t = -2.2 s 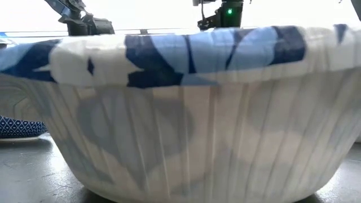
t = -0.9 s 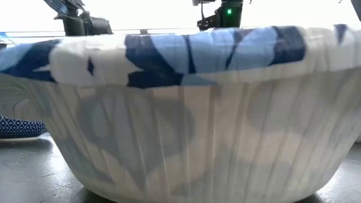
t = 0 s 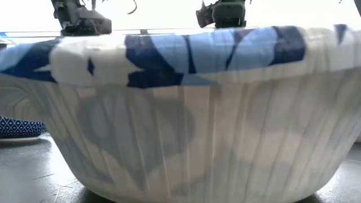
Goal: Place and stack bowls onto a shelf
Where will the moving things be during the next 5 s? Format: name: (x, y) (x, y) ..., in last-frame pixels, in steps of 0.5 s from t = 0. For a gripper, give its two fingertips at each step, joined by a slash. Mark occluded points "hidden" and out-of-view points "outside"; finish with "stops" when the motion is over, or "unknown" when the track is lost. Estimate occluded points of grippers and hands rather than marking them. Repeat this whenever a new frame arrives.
blue patterned ceramic bowl: (14, 118) (14, 118) (14, 118) (17, 114) (20, 109) hidden hidden hidden hidden hidden hidden
left gripper: (71, 93)/(79, 90) (39, 99)/(52, 95) (11, 104)/(25, 99) (14, 103)/(23, 100) (17, 101)/(21, 100) (71, 70)/(74, 69) (102, 59)/(105, 58) (104, 73)/(107, 73) (104, 82)/(108, 82) (104, 92)/(107, 92) (102, 96)/(109, 96)
right gripper: (227, 70)/(231, 70) (236, 42)/(240, 42) (241, 37)/(246, 37) (242, 36)/(247, 36) (243, 36)/(248, 36) (239, 36)/(244, 36) (234, 35)/(238, 35) stops

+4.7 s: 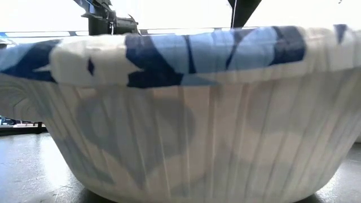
left gripper: (103, 96)/(107, 96) (101, 96)/(110, 96) (97, 95)/(109, 95) (96, 80)/(109, 79) (95, 70)/(107, 69) (60, 66)/(74, 62) outside outside outside outside outside
right gripper: (232, 35)/(236, 35) (232, 35)/(236, 35) (232, 35)/(236, 35) (232, 35)/(236, 35) (233, 35)/(237, 35) (233, 34)/(237, 35) (234, 30)/(239, 33) (236, 25)/(242, 30) (237, 21)/(245, 29) stops

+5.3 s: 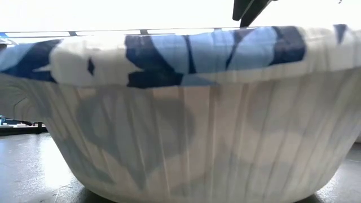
orange bowl: hidden (3, 50) (52, 45) (91, 42) hidden hidden hidden hidden hidden hidden hidden
left gripper: outside outside outside (98, 46)/(101, 45) (101, 68)/(104, 68) (102, 81)/(105, 81) (102, 85)/(106, 85) (96, 83)/(102, 83) (92, 77)/(101, 77) (92, 76)/(102, 76) (93, 71)/(104, 70)
right gripper: (234, 20)/(241, 29) (233, 25)/(239, 29) (235, 25)/(241, 30) (238, 28)/(243, 31) (238, 31)/(243, 32) stops

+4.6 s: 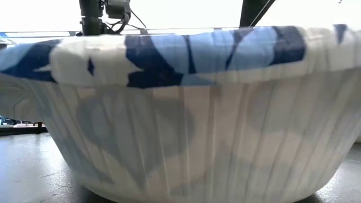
left gripper: (92, 76)/(103, 76) (94, 70)/(105, 69) (105, 55)/(115, 50) (119, 42)/(127, 33) (134, 29)/(139, 17) (144, 22)/(147, 7) (145, 22)/(150, 9) (146, 22)/(151, 9) (147, 22)/(150, 10) (149, 18)/(151, 6) (152, 14)/(153, 3)
right gripper: (239, 32)/(244, 33) (240, 32)/(244, 33) (245, 33)/(249, 35) (263, 50)/(269, 52) (284, 70)/(293, 72) (294, 87)/(305, 91) (289, 102)/(300, 107) (282, 111)/(293, 116) (284, 115)/(289, 117) (286, 99)/(290, 100) (288, 82)/(292, 83)

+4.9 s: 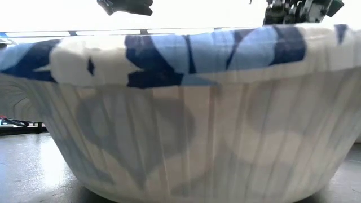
white paper bowl: hidden hidden hidden (222, 6) (218, 1) (208, 3) (200, 8) (171, 22) (155, 30) hidden hidden
left gripper: (152, 14)/(153, 3) outside outside outside outside outside outside outside (150, 33)/(153, 30) (146, 52)/(149, 50) (142, 72)/(145, 70)
right gripper: (288, 82)/(292, 83) outside outside outside outside outside outside outside (257, 3)/(274, 6) stops

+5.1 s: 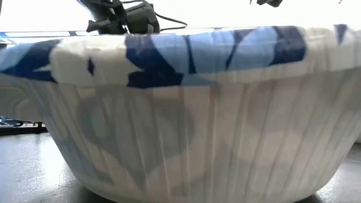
white paper bowl: hidden hidden hidden hidden hidden hidden hidden hidden hidden (344, 62) (304, 19)
left gripper: (141, 76)/(144, 74) (146, 80)/(149, 78) (146, 76)/(156, 70) (149, 73)/(159, 68) (163, 64)/(173, 57) (174, 54)/(181, 43) (179, 39)/(179, 23) (180, 30)/(177, 12) (176, 26)/(177, 15) (172, 23)/(176, 17) (181, 5)/(188, 3)
right gripper: (258, 4)/(276, 7) (258, 4)/(276, 7) (258, 4)/(276, 7) (258, 4)/(276, 7) (262, 6)/(284, 9) (278, 20)/(301, 23) (310, 53)/(331, 56) (330, 71)/(348, 74) (332, 66)/(343, 68) (333, 60)/(338, 62) outside

